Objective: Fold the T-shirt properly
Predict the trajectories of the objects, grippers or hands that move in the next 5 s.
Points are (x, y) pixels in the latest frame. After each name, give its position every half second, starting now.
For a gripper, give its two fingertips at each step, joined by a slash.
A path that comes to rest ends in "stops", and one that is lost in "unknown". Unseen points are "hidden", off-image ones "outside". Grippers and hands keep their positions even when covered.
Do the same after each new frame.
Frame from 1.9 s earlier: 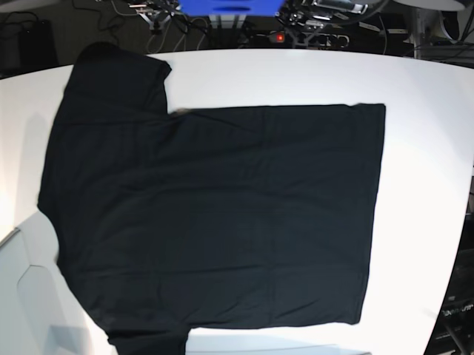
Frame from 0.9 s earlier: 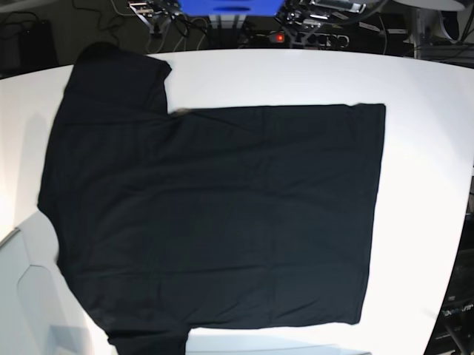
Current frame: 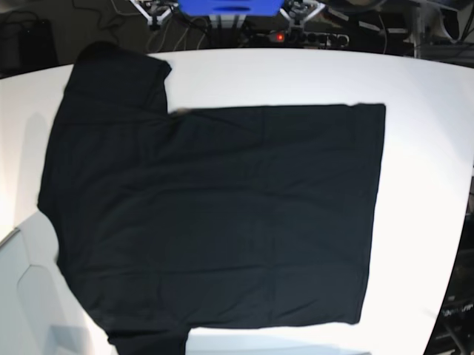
robot's left gripper: (290, 3)/(290, 3) outside (323, 20)/(323, 20) (355, 57)/(328, 54) (396, 97)/(372, 101) (394, 108)/(370, 114) (386, 108)/(363, 112) (371, 108)/(371, 108) (381, 104)/(380, 104) stops
robot's right gripper: (164, 4)/(163, 4) outside (154, 4)/(153, 5) (155, 31)/(136, 35) (153, 44)/(134, 49) (153, 48)/(134, 52) (153, 52)/(134, 57) (145, 63)/(126, 67) (102, 94)/(77, 95) (83, 97)/(59, 96) (91, 93)/(68, 93)

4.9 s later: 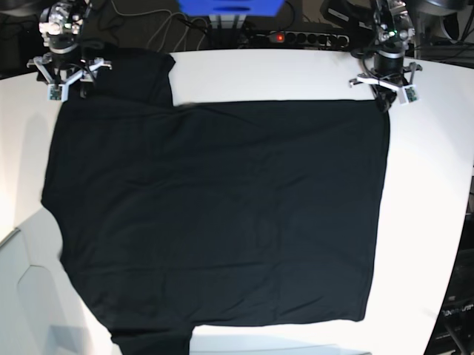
black T-shirt: (207, 204) (207, 203) (210, 209) (214, 219) (218, 238) (219, 242) stops
robot's left gripper: (382, 104)/(381, 104) (382, 104)/(381, 104) (400, 109)/(399, 109) (406, 136)/(405, 136) (408, 194)/(407, 194) (402, 199)/(401, 199) (399, 200)/(399, 201) (398, 207)/(398, 208) (404, 208)/(390, 216) (403, 181)/(385, 191) (397, 174)/(380, 185)
robot's right gripper: (88, 92)/(65, 91) (87, 89)/(85, 89) (68, 107)/(66, 107) (63, 151)/(61, 151) (79, 206)/(77, 206) (76, 230)/(74, 230) (86, 244)/(85, 244) (90, 240)/(88, 240) (92, 239)/(74, 241) (90, 226)/(72, 229) (75, 213)/(57, 214)

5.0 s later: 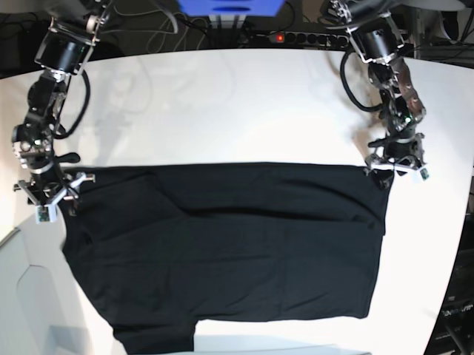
black T-shirt: (220, 244) (219, 243) (217, 239) (215, 235) (217, 258) (221, 260) (219, 235) (216, 204) (214, 176) (216, 165) (216, 162)
robot's left gripper: (397, 174)/(380, 185) (380, 182)/(379, 183) (380, 181)/(379, 182) (385, 174)/(384, 175) (400, 214)/(399, 214) (404, 197)/(403, 197) (403, 169)/(402, 170) (399, 132)/(397, 133) (396, 99)/(394, 100) (396, 84)/(394, 84) (395, 79)/(392, 80)
robot's right gripper: (75, 213)/(57, 214) (61, 193)/(45, 193) (60, 184)/(48, 183) (49, 182)/(46, 182) (36, 234)/(33, 234) (36, 234)/(33, 235) (46, 197)/(43, 197) (44, 143)/(41, 143) (46, 109)/(42, 109) (48, 100)/(45, 100) (51, 95)/(43, 97)

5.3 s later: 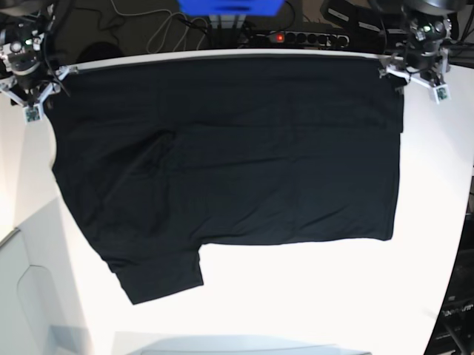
black T-shirt: (216, 161) (216, 161) (216, 161) (216, 161) (216, 161) (216, 161) (218, 160) (221, 157) (222, 142) (221, 128) (218, 124)
robot's left gripper: (422, 84)/(398, 91) (437, 138)/(412, 149) (434, 172)/(413, 187) (420, 205)/(398, 217) (394, 219)/(371, 229) (386, 227)/(371, 233) (378, 230)/(377, 230) (386, 223)/(385, 223) (402, 210)/(401, 210) (393, 168)/(392, 168) (393, 152)/(378, 157)
robot's right gripper: (51, 106)/(36, 110) (72, 205)/(51, 209) (98, 255)/(80, 253) (100, 244)/(83, 242) (99, 243)/(97, 242) (101, 243)/(99, 242) (100, 243)/(99, 243) (88, 247)/(86, 247) (75, 228)/(73, 228) (70, 192)/(68, 192) (78, 185)/(60, 188)

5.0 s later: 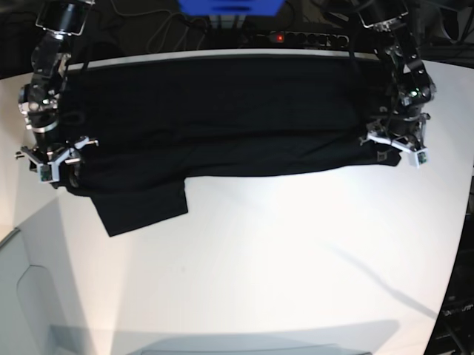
robot's left gripper: (393, 152)/(378, 157) (406, 146)/(391, 152) (407, 163)/(392, 169) (402, 157)/(388, 164) (400, 167)/(392, 171) (397, 168)/(396, 168) (398, 169)/(397, 169) (398, 169)/(397, 169) (399, 169)/(398, 170) (405, 174)/(404, 174) (408, 166)/(407, 166)
robot's right gripper: (78, 185)/(60, 188) (82, 204)/(63, 206) (84, 202)/(65, 205) (83, 201)/(64, 203) (82, 208)/(63, 210) (84, 220)/(66, 221) (104, 224)/(86, 227) (121, 219)/(103, 224) (114, 229)/(113, 229) (102, 237)/(100, 237) (66, 180)/(64, 181)

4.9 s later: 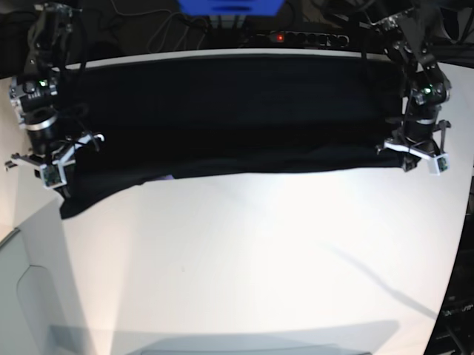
robot's left gripper: (407, 168)/(406, 168) (414, 155)/(413, 156) (418, 138)/(417, 138) (414, 134)/(413, 134) (404, 115)/(403, 115) (403, 112)/(402, 112) (403, 112)/(402, 113) (399, 110)/(398, 111) (399, 108)/(398, 108) (399, 102)/(392, 105) (411, 98)/(392, 105)
robot's right gripper: (69, 195)/(67, 196) (65, 140)/(63, 141) (59, 119)/(57, 119) (69, 101)/(67, 102) (67, 114)/(65, 115) (66, 132)/(65, 132) (70, 139)/(69, 139) (67, 139)/(66, 139) (79, 130)/(68, 131) (81, 135)/(65, 136) (108, 124)/(92, 126)

